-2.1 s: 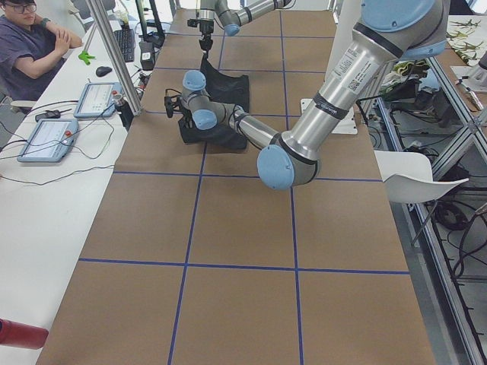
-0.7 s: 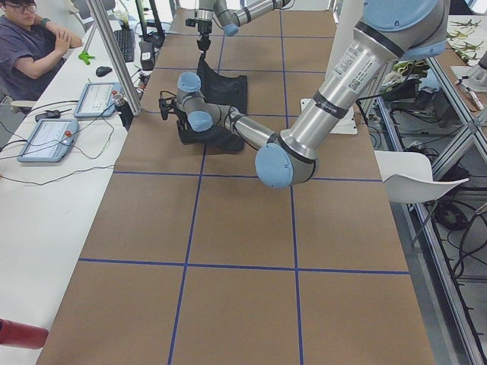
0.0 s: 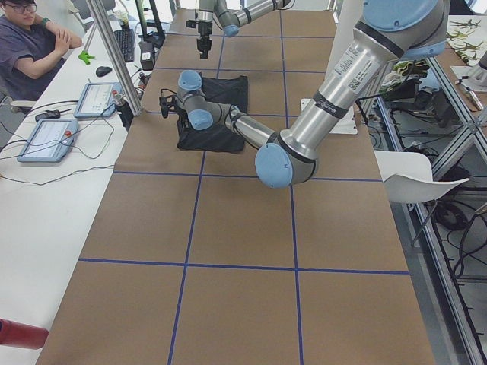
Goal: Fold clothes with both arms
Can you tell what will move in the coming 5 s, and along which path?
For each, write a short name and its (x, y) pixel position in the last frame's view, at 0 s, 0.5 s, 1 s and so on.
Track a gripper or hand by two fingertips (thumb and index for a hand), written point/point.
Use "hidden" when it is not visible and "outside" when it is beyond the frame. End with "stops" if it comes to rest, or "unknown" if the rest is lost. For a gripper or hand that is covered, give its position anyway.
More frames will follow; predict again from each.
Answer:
black garment: (215, 113) (215, 113) (215, 113) (215, 113) (215, 113) (215, 113) (217, 113) (220, 112) (225, 112) (235, 114) (244, 116)
robot's left gripper: (183, 129)/(182, 121) (183, 131)/(180, 114) (182, 127)/(179, 110) (181, 122)/(179, 104) (181, 121)/(179, 103) (181, 121)/(179, 104) (181, 122)/(179, 104) (180, 121)/(177, 103) (177, 120)/(174, 102) stops
robot's right gripper: (203, 59)/(206, 59) (204, 57)/(211, 57) (224, 66)/(229, 65) (239, 77)/(244, 75) (241, 80)/(245, 77) (241, 82)/(245, 79) (242, 82)/(244, 81) (249, 82)/(249, 81) (272, 79)/(272, 79) (292, 89)/(293, 89) (300, 93)/(301, 92)

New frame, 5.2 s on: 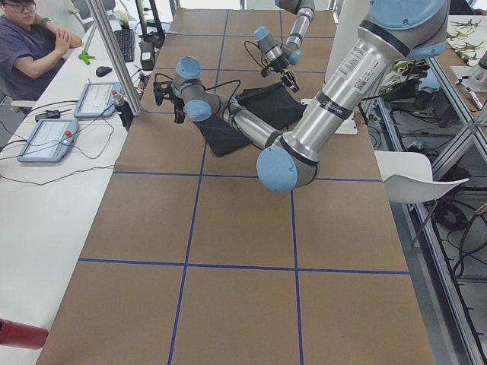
black garment: (248, 117) (248, 117) (248, 117) (248, 117) (248, 117) (248, 117) (248, 117) (246, 116) (237, 116) (230, 117) (226, 118)
human hand on the right: (57, 33)/(62, 29) (57, 33)/(62, 29) (57, 33)/(62, 29) (57, 34)/(63, 31) (59, 37)/(66, 34) (62, 41)/(70, 39) (64, 44)/(72, 43) stops
robot's left gripper: (177, 121)/(174, 103) (199, 132)/(196, 114) (217, 141)/(215, 125) (221, 153)/(218, 137) (223, 156)/(220, 141) (222, 156)/(220, 144) (222, 150)/(221, 147) (215, 145)/(215, 144) (193, 138)/(193, 137) (178, 126)/(178, 125) (171, 123)/(171, 121)
robot's right gripper: (297, 91)/(299, 89) (263, 76)/(270, 75) (233, 62)/(241, 64) (225, 59)/(233, 62) stops

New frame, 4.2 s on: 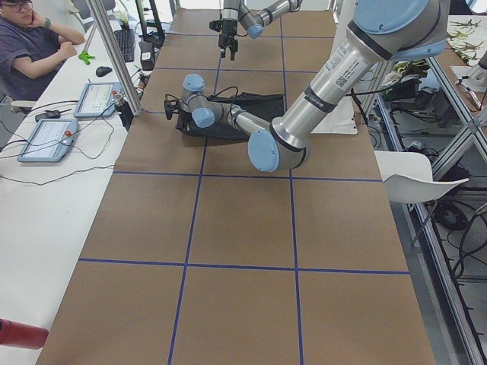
robot's left gripper: (184, 131)/(184, 131) (174, 123)/(174, 123) (165, 122)/(165, 115) (170, 128)/(170, 111) (188, 139)/(189, 122) (198, 148)/(200, 131) stops
robot's right gripper: (224, 58)/(233, 60) (223, 57)/(232, 59) (225, 57)/(233, 60) (227, 63)/(233, 65) (236, 74)/(238, 72) (261, 92)/(259, 82) (269, 102)/(264, 90) (268, 105)/(263, 93) (267, 105)/(262, 93) (266, 105)/(261, 93) (262, 99)/(259, 92)

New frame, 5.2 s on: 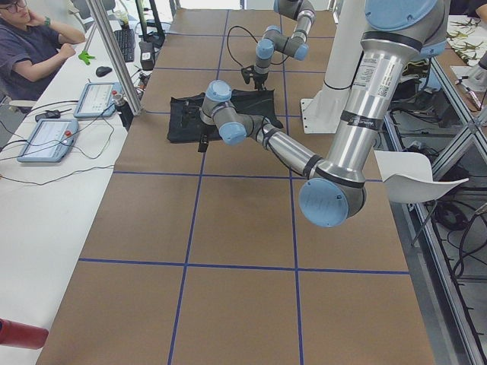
robot's right gripper: (260, 95)/(257, 89) (258, 92)/(254, 84) (254, 88)/(251, 80) (251, 83)/(247, 76) (258, 89)/(254, 82) (264, 91)/(260, 85) (266, 93)/(262, 88) (262, 90)/(260, 88) (259, 87)/(258, 87) (259, 84)/(259, 83) (262, 78)/(262, 78)

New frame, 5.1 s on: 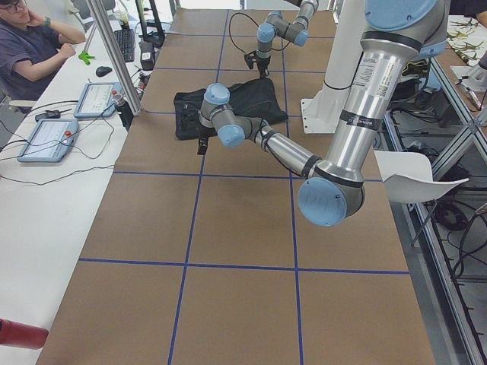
robot's left gripper: (200, 153)/(201, 136) (200, 151)/(201, 134) (200, 145)/(203, 128) (202, 135)/(205, 117) (203, 130)/(206, 112) (203, 128)/(206, 110) (203, 127)/(207, 109) stops
robot's right gripper: (263, 78)/(263, 78) (262, 82)/(258, 76) (256, 86)/(249, 76) (244, 91)/(236, 80) (241, 92)/(233, 81) (243, 92)/(235, 81) (244, 90)/(237, 80) (247, 90)/(239, 80) (244, 87)/(236, 77) (237, 78)/(229, 68) (232, 75)/(225, 65)

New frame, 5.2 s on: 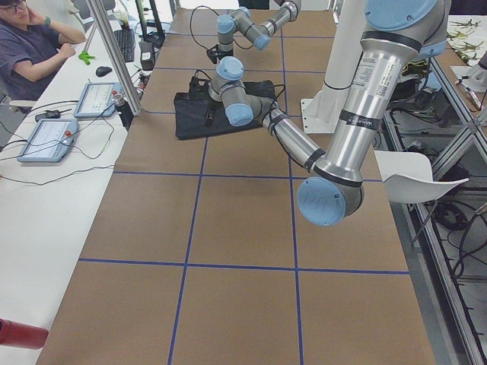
robot's right gripper: (232, 78)/(224, 68) (232, 85)/(223, 75) (232, 90)/(224, 80) (233, 91)/(225, 82) (228, 87)/(220, 77) (218, 75)/(211, 66) (212, 81)/(205, 71) (209, 90)/(203, 79) (211, 97)/(205, 86) (212, 97)/(205, 86) (209, 93)/(202, 82)

